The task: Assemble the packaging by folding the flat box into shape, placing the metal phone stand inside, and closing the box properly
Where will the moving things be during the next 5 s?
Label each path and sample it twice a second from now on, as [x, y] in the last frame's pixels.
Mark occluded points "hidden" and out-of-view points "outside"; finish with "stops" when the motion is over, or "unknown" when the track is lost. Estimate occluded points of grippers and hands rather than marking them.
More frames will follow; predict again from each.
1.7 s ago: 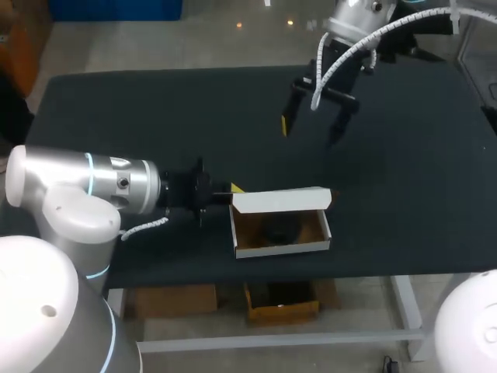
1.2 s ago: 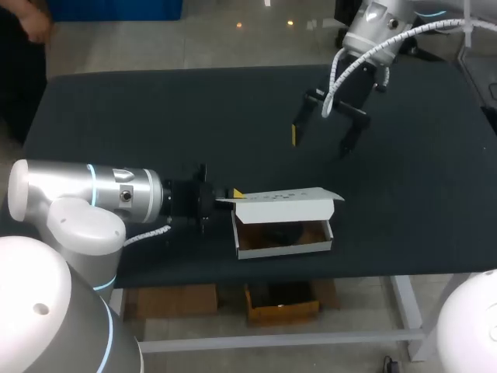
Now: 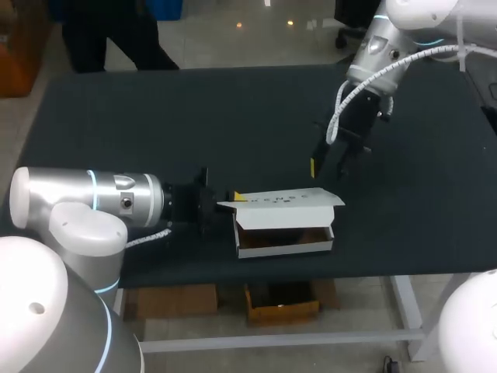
robot's left gripper: [240, 202] [240, 205] [240, 207] [240, 209] [240, 209] [236, 211] [231, 212] [211, 215] [192, 201] [182, 183] [182, 187]
robot's right gripper: [327, 178] [328, 187] [329, 194] [329, 200] [332, 204] [332, 204] [332, 204] [332, 204] [331, 205] [332, 207] [333, 209]

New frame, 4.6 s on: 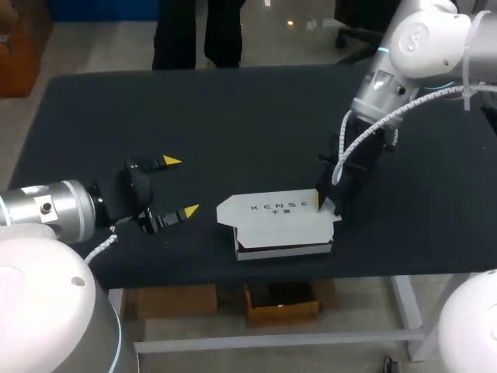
robot's left gripper: [182, 185] [183, 187] [192, 177] [193, 162] [198, 156] [218, 166] [218, 164] [226, 168] [234, 185] [236, 192] [235, 191]

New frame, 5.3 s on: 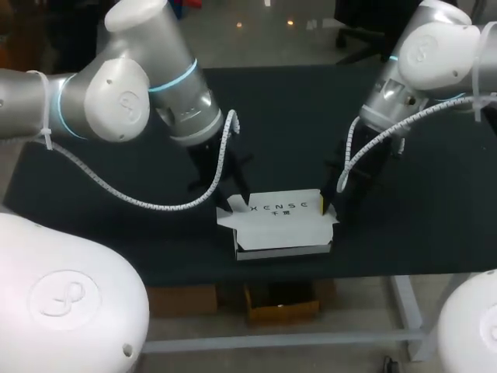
robot's left gripper: [236, 201] [232, 207] [235, 211] [236, 212] [237, 213] [232, 216] [232, 219] [232, 219] [233, 219] [233, 219] [235, 222]

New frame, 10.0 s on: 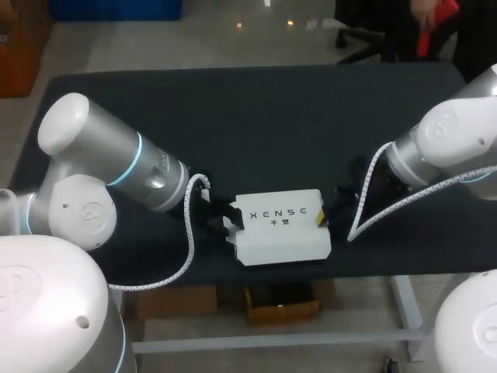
robot's left gripper: [231, 226] [231, 226] [232, 226] [232, 225] [234, 223] [233, 224] [232, 224] [233, 222] [233, 220] [233, 217] [234, 215]
robot's right gripper: [330, 224] [330, 224] [329, 224] [326, 224] [326, 225] [325, 223] [325, 222] [324, 221] [324, 219] stops

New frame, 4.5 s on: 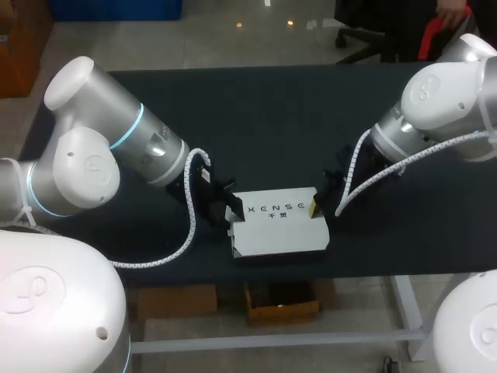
robot's left gripper: [233, 217] [234, 215] [234, 213] [234, 210] [235, 208] [236, 206] [235, 205] [236, 203] [235, 199] [235, 197] [235, 194]
robot's right gripper: [324, 217] [324, 216] [323, 213] [323, 211] [323, 211] [323, 208] [323, 205] [322, 204] [322, 202] [322, 199] [322, 198]

